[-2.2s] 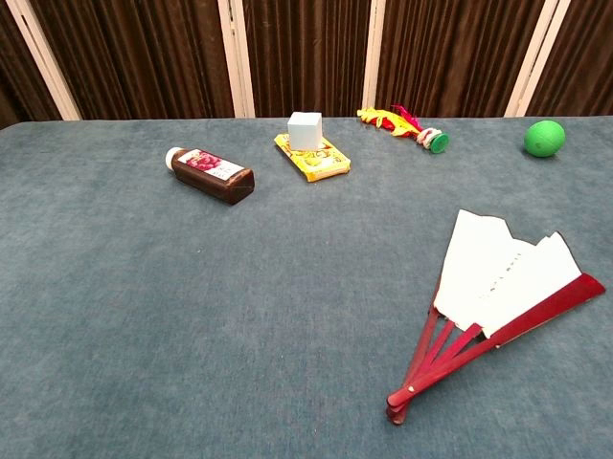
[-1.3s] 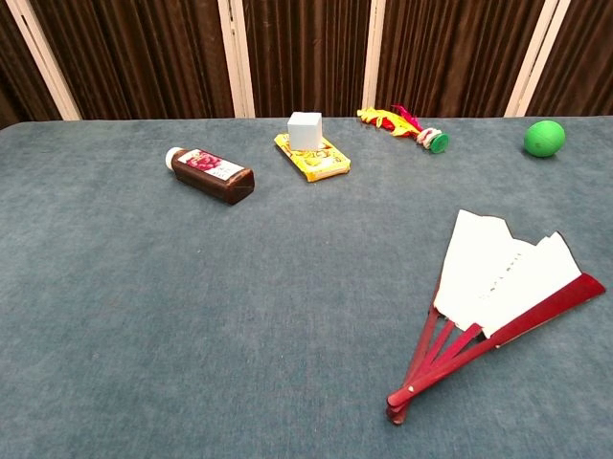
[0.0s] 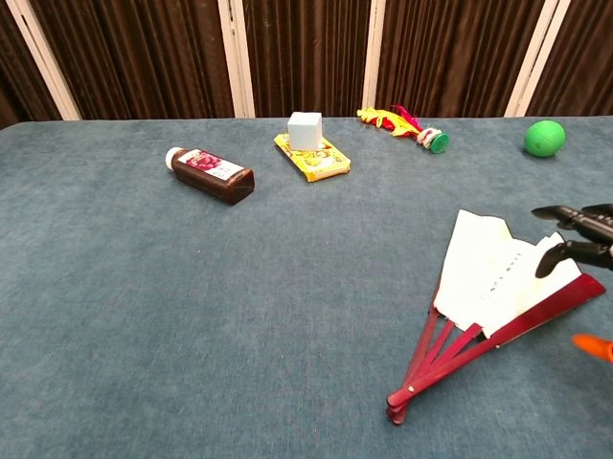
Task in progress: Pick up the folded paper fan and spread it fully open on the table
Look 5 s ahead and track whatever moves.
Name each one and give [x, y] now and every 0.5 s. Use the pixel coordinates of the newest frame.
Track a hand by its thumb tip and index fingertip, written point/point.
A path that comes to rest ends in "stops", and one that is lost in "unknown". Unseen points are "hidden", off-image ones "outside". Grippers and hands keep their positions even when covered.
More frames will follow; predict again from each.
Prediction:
paper folding fan with red ribs: [492, 296] [492, 296] [492, 296] [492, 296] [492, 296] [491, 295] [490, 293] [489, 287] [495, 278] [505, 258] [498, 209]
right robot hand: [574, 339]/[539, 275] [549, 352]/[524, 303] [522, 356]/[501, 314] [506, 350]/[500, 321] [507, 339]/[506, 312] [504, 336]/[509, 313] [503, 332]/[508, 311] [506, 319]/[508, 300] [516, 298]/[522, 281] [526, 265]/[541, 247] [523, 201]/[545, 181]

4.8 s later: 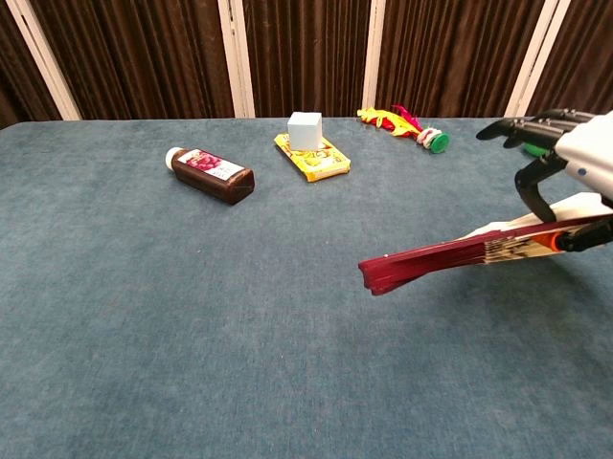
paper folding fan with red ribs: [508, 241] [484, 161] [460, 103] [355, 107] [193, 125] [127, 98] [147, 83] [157, 81] [166, 70] [221, 52] [242, 44]
left robot hand: outside outside [4, 252]/[52, 120] [48, 256]/[91, 126] [98, 274]/[135, 142] [134, 284]/[163, 151] [126, 251]/[148, 149] [124, 227]/[136, 164] [125, 204]/[95, 189] [109, 184]/[76, 176] [131, 239]/[145, 106]
right robot hand: [532, 237]/[551, 221] [510, 147]/[536, 122] [484, 77]/[519, 46] [403, 65]/[439, 24] [255, 56]/[285, 4] outside outside outside outside outside outside

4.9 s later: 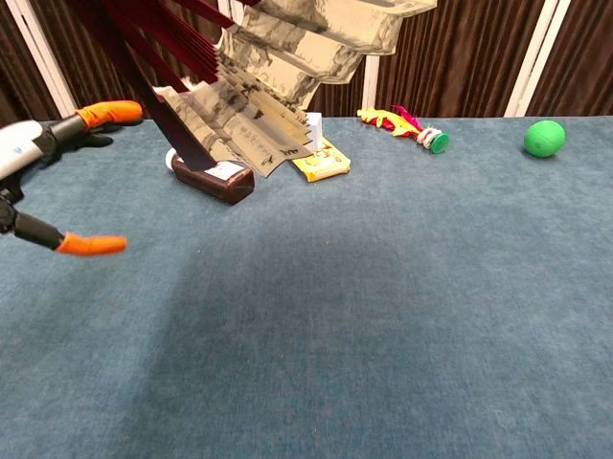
paper folding fan with red ribs: [244, 43] [235, 48] [230, 53] [254, 53] [259, 48] [289, 51] [313, 54] [324, 71] [333, 84] [335, 98] [278, 139]
left robot hand: [124, 243]/[140, 111] [160, 222]/[167, 84] [218, 228]/[203, 103] [200, 164]/[174, 129] [162, 146]/[134, 103] [154, 134]/[123, 91] [146, 127]/[116, 82] [143, 132]/[119, 83] [148, 130]/[125, 80] [142, 123]/[117, 76] [121, 127]/[104, 81]
right robot hand: outside outside outside outside outside outside [445, 13]/[473, 0] [460, 29]/[486, 0] [469, 51]/[496, 17] [499, 92]/[517, 53] [577, 119]/[586, 62]

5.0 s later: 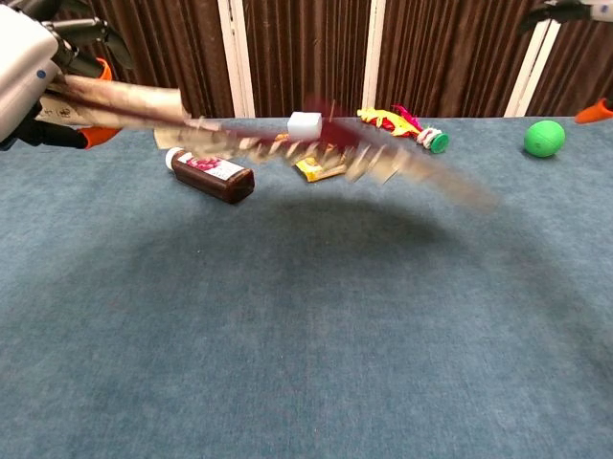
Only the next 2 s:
paper folding fan with red ribs: [278, 139] [257, 208] [261, 229] stops
left robot hand: [121, 127]/[104, 81] [110, 184]/[148, 96] [17, 208]/[79, 115] outside outside

